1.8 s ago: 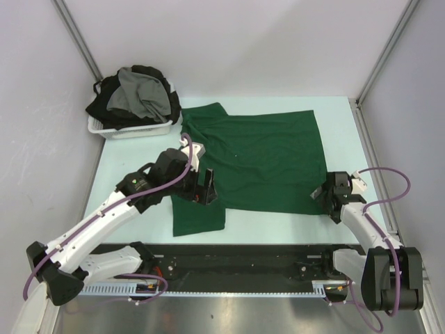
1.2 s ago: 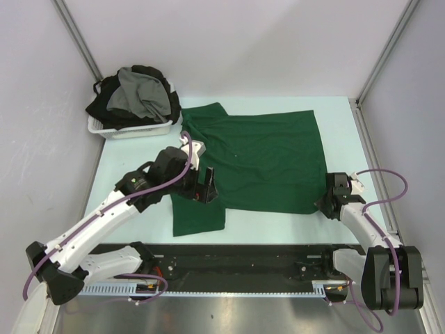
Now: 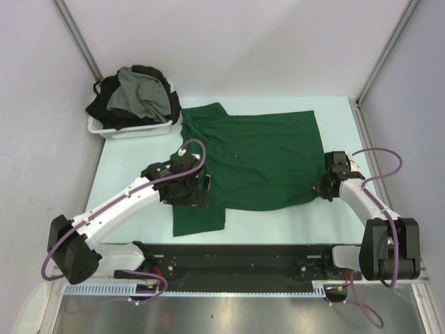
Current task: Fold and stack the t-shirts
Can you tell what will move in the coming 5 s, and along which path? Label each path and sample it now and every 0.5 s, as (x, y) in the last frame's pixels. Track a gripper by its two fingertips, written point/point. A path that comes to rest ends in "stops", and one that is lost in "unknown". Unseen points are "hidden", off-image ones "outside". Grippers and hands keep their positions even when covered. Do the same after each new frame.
robot's left gripper: (180, 203)/(205, 205) (165, 233)/(190, 232) (165, 241)/(189, 239) (170, 241)/(193, 237) (170, 242)/(191, 236) (172, 242)/(186, 238) (174, 240)/(188, 236) (175, 234)/(191, 229) (172, 235)/(188, 229) (171, 238)/(186, 232) (178, 235)/(184, 232)
robot's right gripper: (318, 193)/(318, 193) (315, 189)/(315, 189) (314, 186)/(314, 186) stops

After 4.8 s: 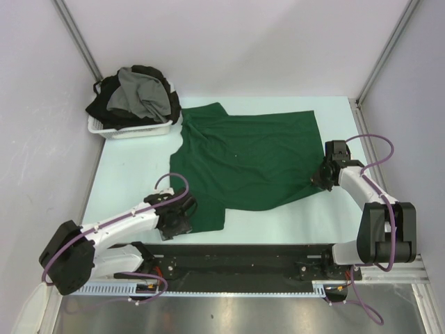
dark green t-shirt: (245, 162) (245, 162) (245, 161) (246, 155) (248, 149) (249, 145) (249, 143) (247, 143) stops
robot's left gripper: (172, 237)/(186, 232) (183, 232)/(183, 232) (183, 221)/(183, 221) (186, 202)/(186, 202) (173, 163)/(173, 163) (173, 164)/(173, 164) (170, 155)/(170, 155) (160, 150)/(160, 150) (151, 148)/(151, 148) (154, 147)/(154, 147) (160, 143)/(160, 143)
robot's right gripper: (314, 184)/(314, 184) (314, 184)/(314, 184) (313, 185)/(313, 185) (314, 182)/(314, 182) (322, 158)/(322, 158) (326, 146)/(326, 146) (327, 149)/(327, 149) (323, 150)/(323, 150) (321, 148)/(321, 148) (322, 136)/(322, 136) (321, 133)/(321, 133)

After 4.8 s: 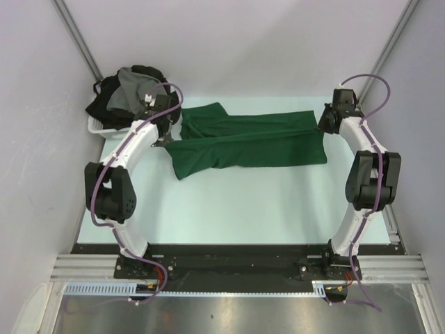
robot's left gripper: (157, 145)/(157, 145) (154, 144)/(157, 144) (139, 146)/(153, 145) (162, 151)/(178, 152) (168, 147)/(185, 148) (164, 144)/(183, 145) stops
robot's right gripper: (323, 129)/(323, 129) (324, 135)/(329, 137) (328, 132)/(344, 137) (321, 135)/(339, 141) (270, 125)/(286, 127) (242, 131)/(256, 133) (235, 135)/(247, 136) (234, 139)/(239, 139) (236, 135)/(236, 135) (234, 128)/(240, 128) (242, 129)/(248, 129)

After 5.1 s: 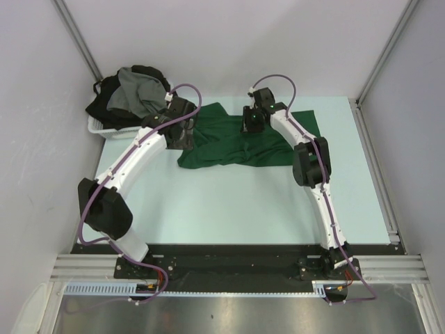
robot's left gripper: (164, 146)/(183, 147) (164, 146)/(183, 147) (165, 149)/(184, 150) (165, 156)/(183, 158) (166, 162)/(185, 164) (168, 163)/(187, 165) (172, 163)/(190, 164) (183, 154)/(201, 154) (198, 154)/(199, 154) (202, 158)/(202, 158) (198, 159)/(198, 159)
robot's right gripper: (241, 133)/(247, 133) (241, 138)/(241, 138) (233, 132)/(233, 132) (220, 129)/(220, 129) (215, 110)/(215, 110) (213, 112)/(216, 112) (214, 118)/(229, 119) (274, 110)/(294, 112) (300, 152)/(300, 152) (302, 157)/(302, 157) (304, 155)/(304, 155)

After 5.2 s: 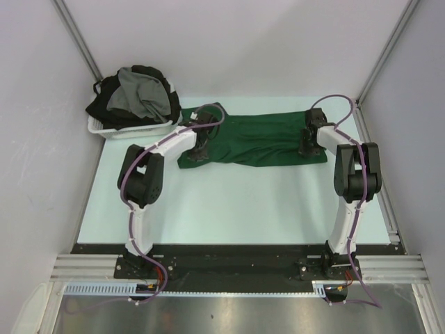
dark green t-shirt: (250, 137) (250, 137) (249, 138) (247, 139) (246, 139) (246, 139) (246, 139) (246, 139) (245, 142) (244, 146) (247, 152)
robot's left gripper: (196, 161)/(196, 161) (189, 163)/(189, 163) (184, 164)/(184, 164) (167, 166)/(167, 166) (165, 165)/(165, 165) (165, 159)/(167, 159) (174, 147)/(174, 147) (183, 156)/(183, 156) (184, 163)/(184, 163) (179, 175)/(179, 175) (173, 186)/(173, 186)
robot's right gripper: (305, 156)/(305, 156) (305, 156)/(305, 156) (309, 156)/(309, 156) (315, 156)/(315, 156) (317, 156)/(317, 156) (314, 150)/(320, 152) (307, 141)/(307, 141) (306, 146)/(306, 146) (306, 150)/(306, 150) (308, 161)/(308, 161) (314, 175)/(314, 175)

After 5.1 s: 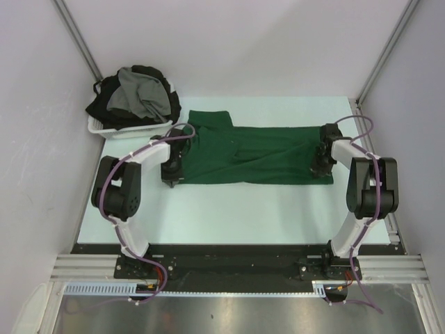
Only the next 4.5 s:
dark green t-shirt: (247, 153) (249, 157) (249, 157) (249, 157) (248, 159) (246, 163) (245, 169) (245, 173) stops
robot's left gripper: (172, 186)/(172, 186) (172, 179)/(172, 179) (187, 173)/(187, 173) (187, 175)/(187, 175) (185, 183)/(185, 183) (184, 193)/(184, 193) (181, 200)/(181, 200) (173, 207)/(173, 207) (172, 189)/(173, 189) (190, 138)/(192, 138)
robot's right gripper: (315, 177)/(315, 177) (319, 186)/(319, 186) (320, 185)/(320, 185) (321, 184)/(321, 184) (321, 185)/(321, 185) (319, 187)/(319, 187) (319, 192)/(319, 192) (332, 199)/(332, 199) (330, 186)/(338, 188) (319, 146)/(331, 149)

